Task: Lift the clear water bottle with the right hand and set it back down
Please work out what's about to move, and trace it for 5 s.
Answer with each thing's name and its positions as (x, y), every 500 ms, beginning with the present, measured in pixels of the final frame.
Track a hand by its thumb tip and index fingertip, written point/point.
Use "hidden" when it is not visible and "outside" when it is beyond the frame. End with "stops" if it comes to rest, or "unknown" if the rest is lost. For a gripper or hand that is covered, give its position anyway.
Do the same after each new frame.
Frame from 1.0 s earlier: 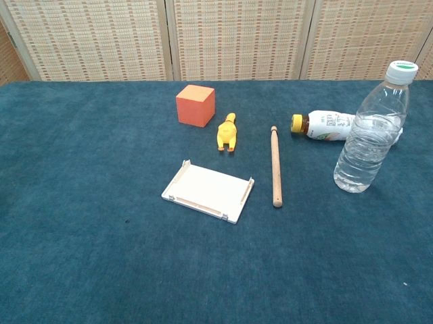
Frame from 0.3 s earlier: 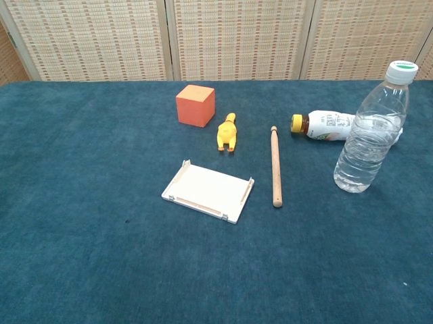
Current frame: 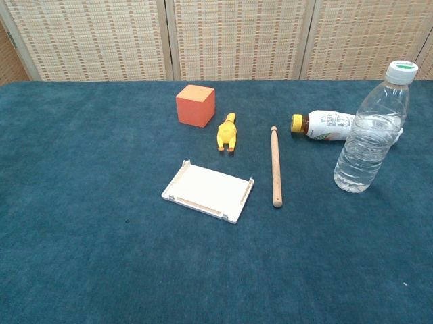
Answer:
clear water bottle with white cap: (373, 132) (373, 132) (378, 126) (408, 83) (404, 83) (391, 88) (416, 85) (391, 72) (391, 99) (371, 84) (384, 122)
black five-fingered robot hand: outside (403, 160)/(386, 93) (369, 123)/(360, 102) (393, 95)/(387, 59) (394, 94)/(387, 57) (385, 91)/(376, 65) (402, 102)/(392, 65) (377, 88)/(365, 53) (375, 111)/(364, 84) (353, 100)/(344, 68) (373, 121)/(367, 100)

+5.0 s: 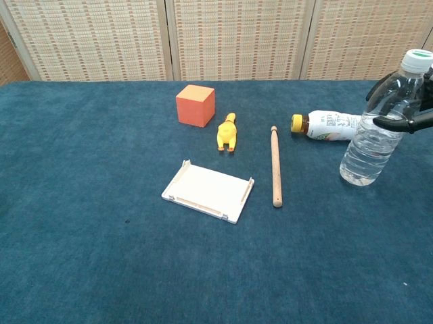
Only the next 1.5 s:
black five-fingered robot hand: (373, 121)/(367, 100) (387, 129)/(379, 91) (396, 135)/(388, 70) outside

